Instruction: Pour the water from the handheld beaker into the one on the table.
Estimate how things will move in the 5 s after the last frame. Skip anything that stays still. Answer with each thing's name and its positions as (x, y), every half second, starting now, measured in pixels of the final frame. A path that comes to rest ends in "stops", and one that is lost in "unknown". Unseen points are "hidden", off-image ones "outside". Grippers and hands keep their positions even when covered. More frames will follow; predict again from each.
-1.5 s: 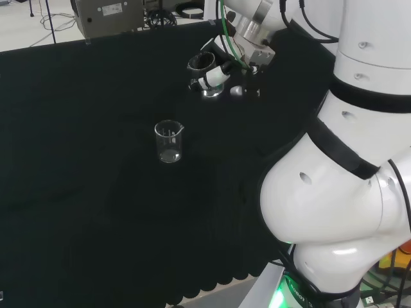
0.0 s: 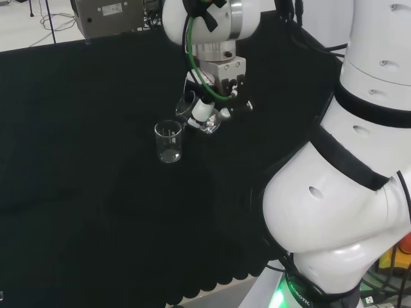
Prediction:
clear glass beaker: (198, 114) (195, 114) (193, 115) (193, 116) (193, 115) (191, 113) (189, 112) stops

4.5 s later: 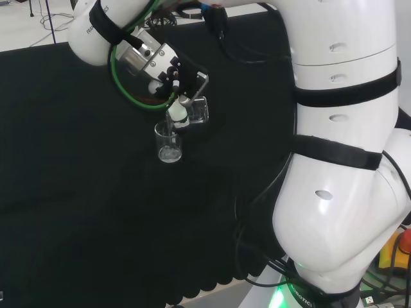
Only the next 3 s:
clear glass beaker: (187, 112) (187, 111) (185, 111) (181, 111) (176, 112) (183, 109) (186, 107)
robot's hand: (184, 124) (184, 123) (183, 123) (180, 122) (175, 123) (181, 121) (182, 119)

